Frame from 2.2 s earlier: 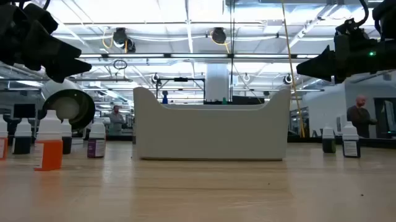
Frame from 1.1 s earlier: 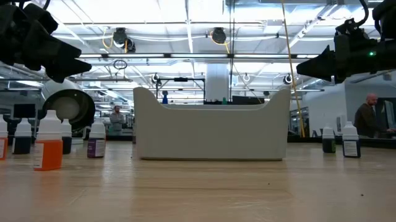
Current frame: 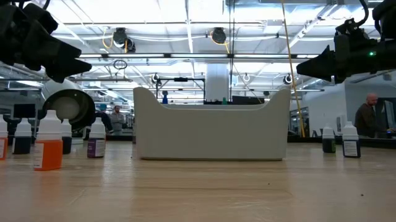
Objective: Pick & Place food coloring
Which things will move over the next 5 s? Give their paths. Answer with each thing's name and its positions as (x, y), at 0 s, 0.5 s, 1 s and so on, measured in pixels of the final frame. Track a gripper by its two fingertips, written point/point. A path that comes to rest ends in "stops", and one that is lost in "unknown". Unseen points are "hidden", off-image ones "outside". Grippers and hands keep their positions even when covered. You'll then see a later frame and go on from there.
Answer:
green food coloring bottle: (329, 140) (329, 140) (329, 140) (329, 140) (329, 140) (329, 140) (329, 140) (329, 140) (329, 140) (329, 140) (294, 105)
robot's left gripper: (93, 66)/(83, 52) (95, 61)/(85, 50) (97, 60)/(92, 51) (97, 60)/(93, 54) (96, 62)/(94, 57) (96, 66)/(93, 62) stops
robot's right gripper: (296, 72)/(298, 75) (296, 72)/(298, 75) (296, 69)/(298, 74) (296, 58)/(296, 64) (299, 91)/(299, 93) (319, 107)/(318, 110) (329, 135)/(328, 135) (327, 139)/(327, 138) (326, 138)/(325, 138) (326, 138)/(326, 138) (295, 110)/(295, 111)

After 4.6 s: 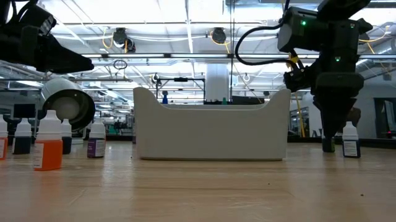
green food coloring bottle: (329, 140) (286, 96) (251, 60) hidden hidden hidden hidden hidden hidden hidden hidden
robot's right gripper: (326, 138)/(325, 138) (284, 96)/(284, 97) (245, 61)/(244, 63) (232, 106)/(230, 106) (214, 121)/(212, 121) (217, 139)/(216, 138) (217, 139)/(213, 137) (243, 71)/(240, 77) (325, 95)/(324, 96) (337, 123)/(336, 124) (344, 131)/(342, 131)

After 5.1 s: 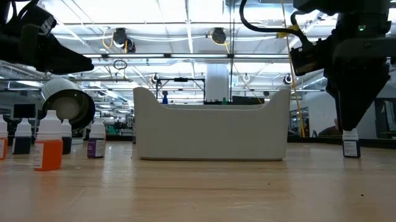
dark blue food coloring bottle: (351, 141) (350, 141) (350, 141) (350, 141) (327, 141) (322, 141) (322, 141) (322, 141) (322, 141) (322, 141) (320, 138)
robot's right gripper: (344, 131)/(342, 131) (352, 143)/(351, 142) (348, 141)/(347, 141) (353, 142)/(352, 142) (346, 137)/(346, 138) (334, 137)/(331, 137) (319, 129)/(317, 130) (315, 133)/(313, 134) (313, 135)/(311, 136) (314, 136)/(313, 137) (316, 136)/(315, 137)

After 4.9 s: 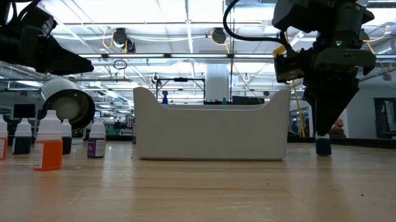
dark blue food coloring bottle: (323, 141) (309, 129) (272, 115) (236, 100) hidden hidden hidden hidden hidden hidden hidden
robot's right gripper: (316, 136)/(315, 137) (302, 124)/(301, 125) (256, 54)/(256, 55) (227, 84)/(226, 85) (232, 123)/(230, 123) (229, 133)/(228, 133) (227, 134)/(224, 134) (235, 84)/(232, 89) (376, 74)/(372, 76) outside outside

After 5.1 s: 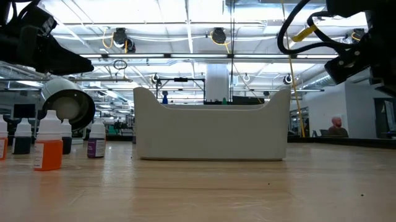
robot's right gripper: outside outside outside outside outside outside outside outside outside outside (330, 69)/(330, 70)

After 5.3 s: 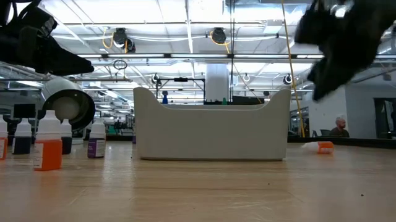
yellow-orange food coloring bottle: (319, 147) (309, 146) (311, 147) (311, 147) (311, 147) (303, 132) (280, 99) (226, 47) (202, 44) (203, 48) (205, 54)
robot's left gripper: (96, 68)/(93, 63) (96, 68)/(93, 64) (95, 69)/(93, 65) (95, 70)/(93, 65) (95, 70)/(93, 65) (95, 70)/(93, 64) (96, 66)/(94, 60) (107, 40)/(101, 29) (164, 36)/(163, 27) (203, 38)/(204, 28) (202, 49)/(203, 43)
robot's right gripper: (315, 98)/(312, 102) (314, 135)/(308, 136) (315, 158)/(308, 157) (322, 153)/(315, 153) (326, 157)/(322, 157) (327, 161)/(324, 161) (281, 103)/(280, 104) (224, 49)/(224, 50) (201, 49)/(201, 49) (201, 50)/(201, 51) (204, 60)/(204, 60)

